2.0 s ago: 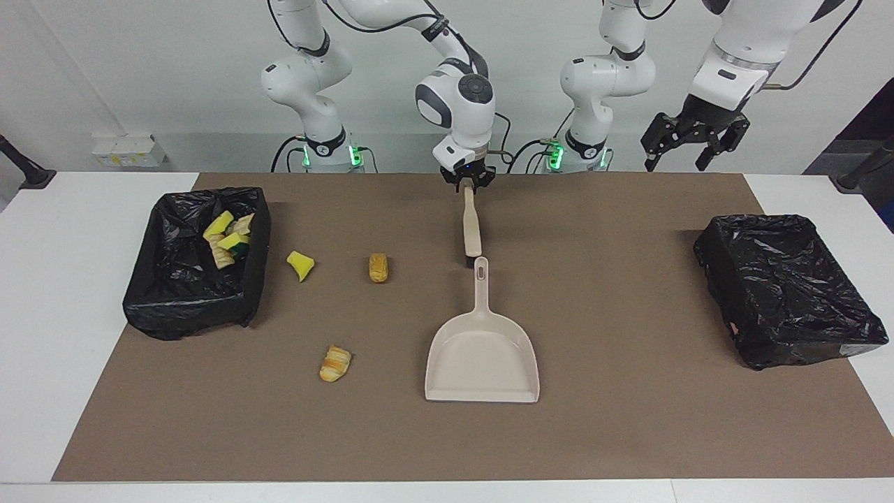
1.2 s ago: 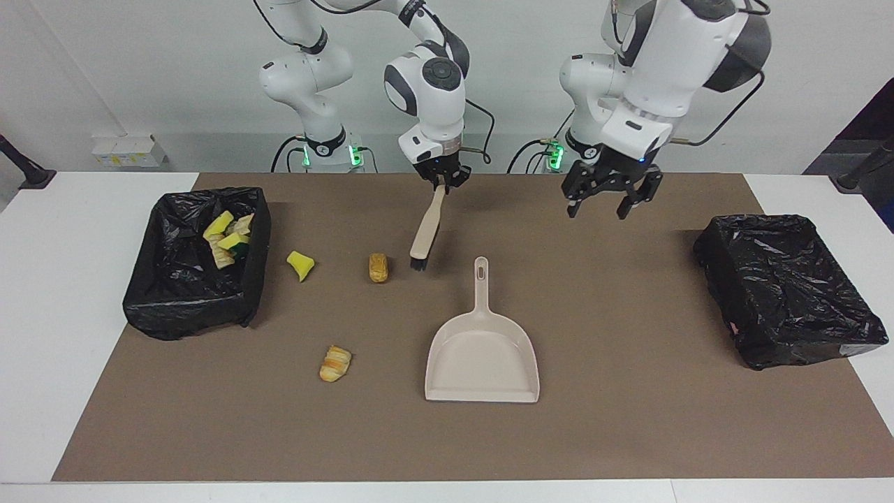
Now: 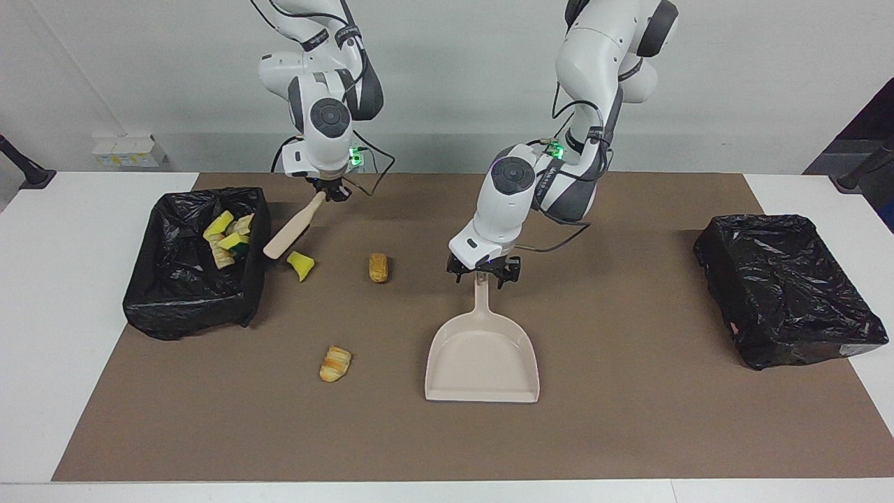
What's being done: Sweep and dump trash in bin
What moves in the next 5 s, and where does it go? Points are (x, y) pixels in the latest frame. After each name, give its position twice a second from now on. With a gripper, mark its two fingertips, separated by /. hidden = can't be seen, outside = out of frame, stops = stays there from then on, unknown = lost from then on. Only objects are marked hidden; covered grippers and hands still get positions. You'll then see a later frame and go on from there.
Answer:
beige hand brush: (293, 228) (308, 239) (373, 235) (353, 256) (330, 300) (317, 357) (327, 354) (354, 301) (346, 274) (366, 263) (416, 254)
beige dustpan: (482, 349) (482, 349) (470, 345) (503, 317) (533, 288) (523, 268) (511, 264) (504, 260) (497, 259) (491, 261) (489, 261)
yellow sponge piece: (300, 264) (314, 272) (374, 280) (380, 285) (381, 286) (381, 286) (381, 286) (396, 276) (401, 272) (406, 270) (441, 263)
brown bread roll: (379, 267) (379, 267) (395, 261) (399, 262) (401, 263) (401, 263) (401, 263) (403, 257) (404, 256) (405, 254) (437, 248)
striped croissant piece: (335, 363) (335, 363) (335, 363) (335, 363) (335, 363) (335, 363) (343, 352) (375, 302) (384, 287) (391, 288) (429, 284)
robot's left gripper: (460, 281)/(497, 286) (464, 285)/(493, 289) (480, 279)/(494, 282) (530, 251)/(543, 258) (593, 242)/(602, 253) (586, 238)/(591, 250) (568, 233)/(573, 244) (559, 229)/(564, 240) (553, 231)/(557, 241) (546, 236)/(550, 246) (545, 235)/(550, 245)
robot's right gripper: (320, 193)/(329, 199) (334, 203)/(342, 208) (382, 196)/(392, 199) (352, 210)/(362, 211) (313, 257)/(325, 256) (288, 315)/(300, 312) (296, 310)/(308, 306) (330, 260)/(340, 256) (320, 225)/(331, 222) (353, 217)/(363, 218) (418, 214)/(428, 214)

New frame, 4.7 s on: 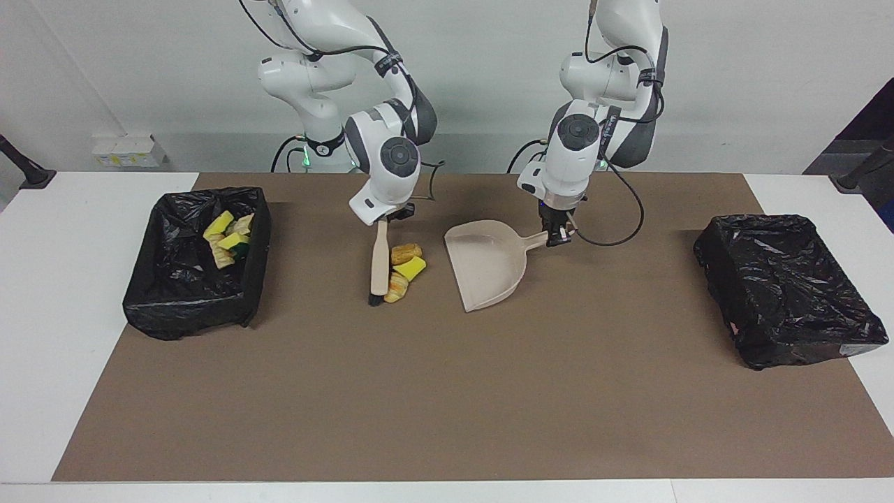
beige hand brush: (380, 260) (430, 250) (451, 247) (416, 263) (419, 271) (454, 257) (450, 249) (447, 242) (456, 237) (471, 235) (488, 238)
beige dustpan: (489, 261) (489, 261) (489, 261) (489, 261) (489, 261) (489, 262) (493, 267) (532, 275) (582, 281) (661, 268) (747, 248)
yellow sponge piece: (409, 268) (452, 264) (474, 266) (472, 267) (481, 265) (502, 270) (508, 285) (551, 292) (606, 298) (685, 287) (771, 269)
brown bread roll: (405, 253) (449, 246) (476, 241) (475, 240) (475, 241) (476, 242) (478, 246) (511, 254) (554, 260) (629, 246) (711, 226)
striped croissant piece: (395, 288) (432, 284) (439, 285) (439, 285) (446, 281) (474, 268) (487, 271) (525, 281) (576, 288) (651, 274) (733, 255)
robot's left gripper: (546, 235)/(550, 246) (545, 235)/(550, 245) (545, 235)/(550, 245) (544, 234)/(549, 244) (544, 234)/(549, 244) (544, 234)/(549, 244) (546, 235)/(552, 245) (571, 242)/(579, 251) (623, 234)/(635, 243) (702, 214)/(714, 224) (799, 197)/(813, 208)
robot's right gripper: (376, 219)/(386, 220) (441, 207)/(451, 207) (447, 208)/(457, 209) (409, 222)/(420, 223) (408, 235)/(418, 234) (448, 213)/(458, 211) (438, 215)/(449, 213) (428, 197)/(439, 195) (439, 199)/(449, 198) (451, 200)/(461, 198) (479, 205)/(489, 205)

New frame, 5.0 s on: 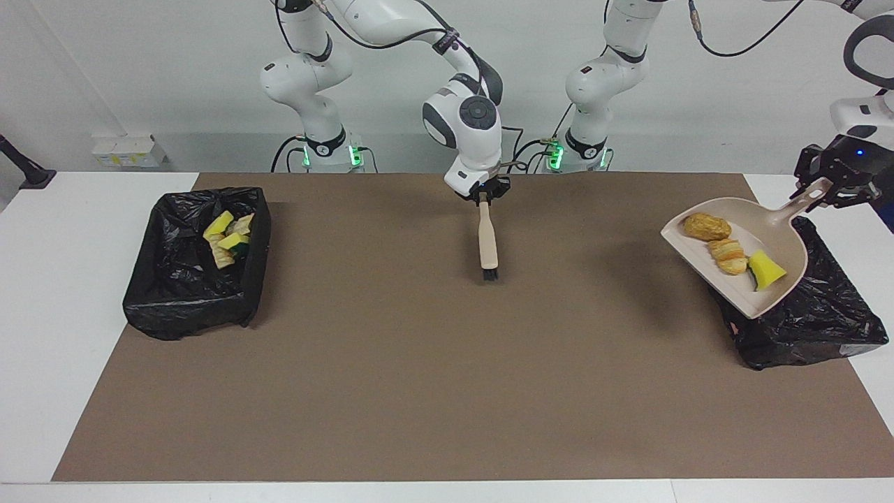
beige hand brush: (487, 238) (500, 244) (499, 246) (500, 247) (498, 247) (491, 241) (486, 231) (486, 223) stops
beige dustpan: (742, 249) (811, 241) (839, 234) (856, 232) (869, 233) (845, 245) (784, 272) (696, 300) (591, 322) (512, 344) (483, 347)
yellow sponge piece: (765, 270) (838, 259) (859, 254) (841, 264) (809, 279) hidden hidden (814, 281) stops
brown bread roll: (707, 226) (771, 221) (795, 218) (786, 229) (750, 251) hidden hidden hidden (740, 257) stops
striped croissant piece: (728, 256) (798, 248) (820, 244) (806, 255) (774, 273) hidden hidden hidden (775, 274) stops
robot's left gripper: (794, 198)/(807, 208) (863, 183)/(879, 193) outside outside outside outside (827, 194)/(847, 202) (696, 216)/(714, 219) (575, 240)/(591, 243) (502, 272)/(517, 275) (482, 277)/(496, 279)
robot's right gripper: (478, 205)/(488, 204) (491, 211)/(501, 210) (491, 213)/(501, 213) (491, 215)/(501, 215) (490, 216)/(500, 216) (480, 206)/(489, 206) (481, 196)/(490, 196) (475, 188)/(484, 188) (467, 194)/(489, 195) (430, 190)/(466, 193) (342, 173)/(382, 175)

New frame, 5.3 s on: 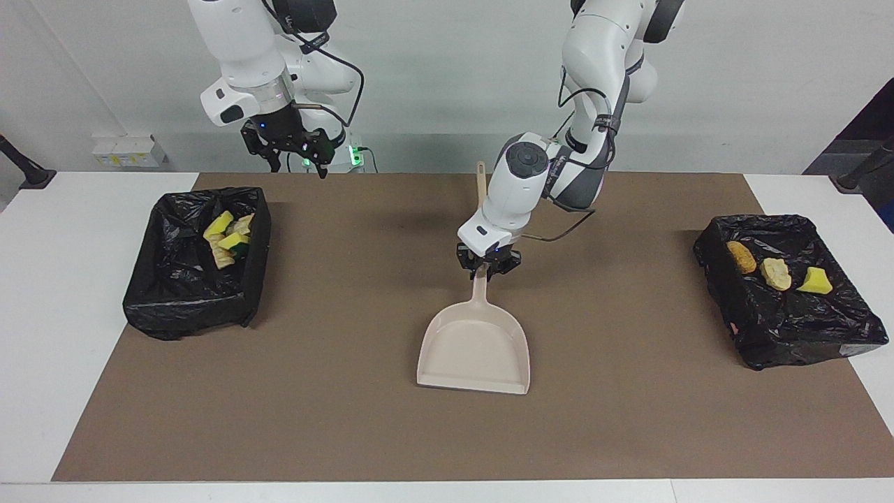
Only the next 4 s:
robot's left gripper: (473, 278)/(486, 279) (469, 278)/(483, 280) (486, 277)/(524, 279) (555, 242)/(597, 241) (620, 205)/(665, 206) (653, 181)/(701, 180) (666, 166)/(715, 165) (672, 159)/(721, 158) (672, 158)/(721, 157)
robot's right gripper: (279, 170)/(322, 176) (246, 176)/(293, 185) (243, 176)/(291, 184) (235, 175)/(283, 185) (223, 174)/(270, 186) stops

